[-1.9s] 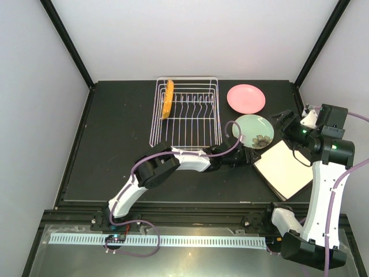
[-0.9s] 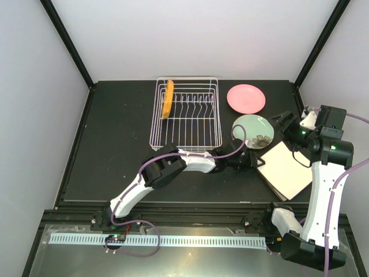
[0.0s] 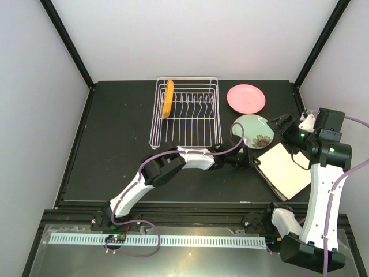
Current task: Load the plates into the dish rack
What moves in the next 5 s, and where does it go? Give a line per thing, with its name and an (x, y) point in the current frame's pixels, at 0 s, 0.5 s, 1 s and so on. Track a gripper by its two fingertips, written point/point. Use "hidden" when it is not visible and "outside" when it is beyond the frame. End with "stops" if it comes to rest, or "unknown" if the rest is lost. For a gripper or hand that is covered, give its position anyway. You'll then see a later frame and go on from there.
white square plate: (286, 170) (282, 169) (277, 166) (275, 166) (279, 168) (282, 168) (279, 161) (278, 149) (263, 138) (255, 128) (254, 126)
robot's left gripper: (259, 165)/(260, 164) (253, 162)/(254, 162) (247, 161)/(248, 161) (245, 159)/(246, 159) (250, 159)/(251, 159) (256, 159)/(256, 159) (250, 154)/(250, 154) (248, 145)/(249, 144) (232, 133)/(233, 133) (224, 128)/(225, 128) (223, 126)/(224, 125)
robot's right gripper: (269, 122)/(278, 136) (269, 125)/(279, 139) (273, 126)/(284, 140) (275, 131)/(286, 146) (278, 132)/(290, 146) (281, 129)/(294, 144) (283, 126)/(295, 141) (285, 128)/(297, 144) (284, 127)/(293, 143) (272, 135)/(278, 152) (267, 136)/(271, 151)

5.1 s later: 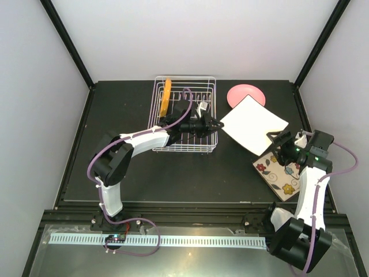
white square plate: (254, 125) (254, 126) (252, 122) (250, 121) (244, 116) (240, 114) (238, 121) (235, 123) stops
robot's left gripper: (223, 126)/(224, 125) (223, 127)/(223, 127) (221, 126)/(222, 125) (218, 126)/(223, 119) (218, 123)/(221, 116) (219, 119)/(220, 118) (216, 124)/(216, 123) (213, 125)/(214, 124) stops
robot's right gripper: (268, 134)/(272, 149) (269, 128)/(271, 138) (261, 129)/(261, 130) (261, 126)/(261, 128) (251, 122)/(251, 124) (247, 118)/(248, 122) (252, 121)/(254, 127) (258, 119)/(260, 125) (259, 116)/(260, 120) stops

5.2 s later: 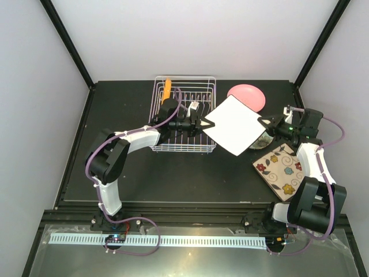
white square plate: (235, 125) (233, 121) (231, 106) (227, 105) (223, 112) (220, 119) (216, 121) (215, 109) (214, 96) (213, 92) (211, 90)
robot's left gripper: (214, 127)/(214, 126) (212, 128)/(214, 124) (206, 113)/(209, 107) (205, 110)/(206, 107) (203, 110)/(204, 109) (200, 116)/(200, 115) (197, 115)/(199, 109) (187, 107)/(191, 100) (154, 90)/(159, 81) (138, 103)/(146, 95) (145, 118)/(154, 114)
robot's right gripper: (258, 119)/(258, 120) (257, 118)/(257, 118) (262, 94)/(262, 94) (252, 96)/(252, 97) (250, 103)/(250, 103) (245, 119)/(245, 119) (243, 121)/(243, 121) (244, 106)/(244, 107) (245, 90)/(245, 90) (231, 94)/(231, 94) (237, 82)/(237, 82)

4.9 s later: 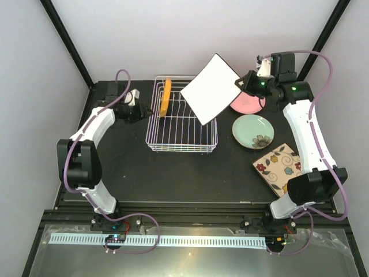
white square plate: (211, 89) (212, 90) (209, 90) (209, 91) (203, 91) (195, 91) (185, 89) (179, 87) (175, 86) (174, 89) (174, 95)
orange plate: (165, 98) (165, 98) (165, 98) (165, 99) (163, 104) (162, 107) stops
robot's left gripper: (144, 117)/(153, 113) (145, 122)/(152, 119) (149, 126)/(155, 125) (152, 128)/(153, 127) (155, 137)/(155, 137) (156, 147)/(163, 143) (149, 133)/(161, 125) (136, 127)/(152, 115) (129, 128)/(145, 116) (126, 131)/(142, 118) (125, 131)/(141, 118)
robot's right gripper: (236, 83)/(237, 83) (235, 81)/(235, 82) (229, 81)/(230, 81) (228, 81)/(228, 82) (224, 82)/(224, 82) (211, 82)/(211, 82) (197, 83)/(197, 83) (188, 80)/(189, 80) (183, 82)/(183, 82) (181, 85)/(182, 85) (180, 93)/(181, 93)

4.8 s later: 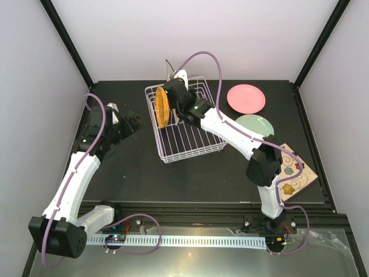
white square plate: (174, 92) (174, 99) (172, 99) (173, 99) (176, 99) (177, 99) (177, 99) (177, 99) (175, 100) (168, 97) (158, 93)
white wire dish rack: (186, 119) (186, 119) (186, 119) (186, 119) (186, 119) (186, 119) (186, 119) (186, 119) (184, 120) (178, 117) (168, 113)
orange plate: (163, 107) (163, 107) (163, 107) (163, 107) (163, 107) (163, 107) (163, 107) (163, 107) (161, 107) (155, 105) (144, 102)
robot's left gripper: (125, 131)/(141, 118) (124, 132)/(139, 119) (123, 133)/(139, 120) (124, 134)/(139, 121) (126, 139)/(142, 127) (132, 142)/(148, 131) (144, 144)/(157, 136) (154, 131)/(157, 129) (151, 125)/(152, 125) (146, 121)/(147, 121) (134, 119)/(135, 118)
robot's right gripper: (180, 89)/(181, 89) (180, 96)/(181, 96) (178, 97)/(178, 97) (177, 95)/(180, 95) (180, 95)/(187, 95) (177, 94)/(192, 94) (196, 86)/(213, 88) (260, 104)/(276, 111) (264, 118)/(280, 126) (264, 121)/(280, 129) (264, 126)/(279, 135)

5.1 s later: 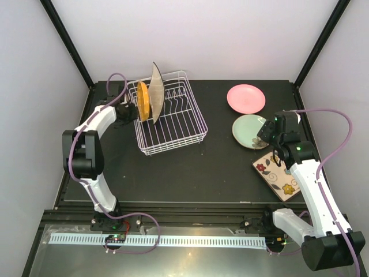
floral square plate: (285, 172) (285, 172) (285, 172) (285, 172) (285, 172) (285, 172) (284, 171) (283, 169) (282, 167) (278, 165) (273, 161)
robot's left gripper: (133, 119)/(136, 117) (116, 117)/(129, 109) (167, 138)/(182, 137) (202, 141)/(216, 142) (187, 137)/(201, 139) (190, 139)/(202, 141) (190, 141)/(202, 142) (191, 139)/(203, 140) stops
robot's right gripper: (264, 126)/(279, 135) (265, 127)/(279, 136) (271, 128)/(284, 138) (275, 144)/(289, 155) (279, 131)/(291, 144) (297, 157)/(305, 172) (310, 161)/(316, 179) (311, 164)/(317, 181) (308, 165)/(314, 181) (298, 159)/(305, 175) (285, 159)/(292, 175)

